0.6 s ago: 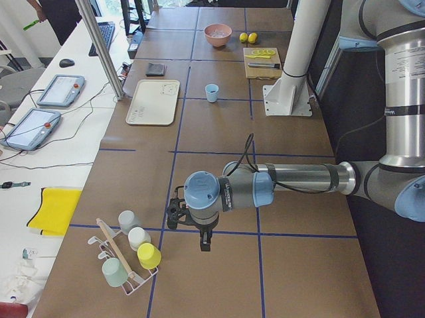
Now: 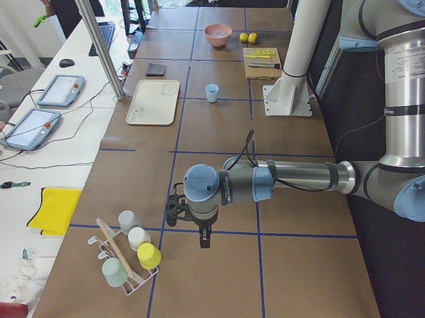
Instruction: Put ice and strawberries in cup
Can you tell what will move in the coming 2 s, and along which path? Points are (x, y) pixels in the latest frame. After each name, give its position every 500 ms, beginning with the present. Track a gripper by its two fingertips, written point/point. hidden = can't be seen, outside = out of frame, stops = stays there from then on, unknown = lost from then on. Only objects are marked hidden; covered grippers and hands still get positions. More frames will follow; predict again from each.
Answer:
black robot gripper: (205, 248)/(205, 244) (205, 242)/(205, 238) stops

